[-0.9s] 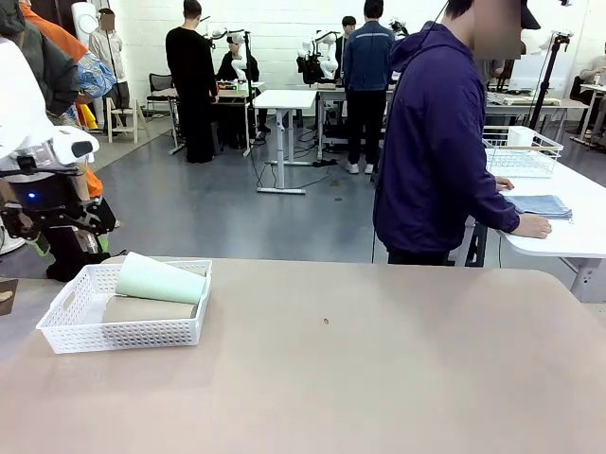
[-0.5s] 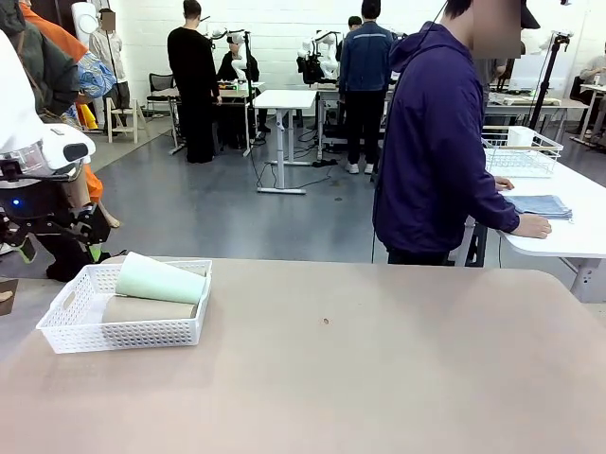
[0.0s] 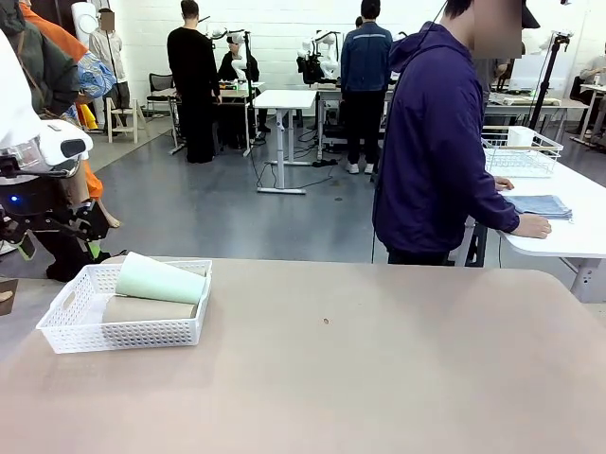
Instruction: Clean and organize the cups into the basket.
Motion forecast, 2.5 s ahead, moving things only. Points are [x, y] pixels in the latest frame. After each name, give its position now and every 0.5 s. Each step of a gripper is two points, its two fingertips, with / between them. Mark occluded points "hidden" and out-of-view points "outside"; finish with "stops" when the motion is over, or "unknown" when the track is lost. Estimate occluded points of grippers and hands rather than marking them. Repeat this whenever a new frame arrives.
robot's left gripper: [92, 254]/[33, 255] [81, 233]/[33, 249] [5, 172]/outside outside outside outside

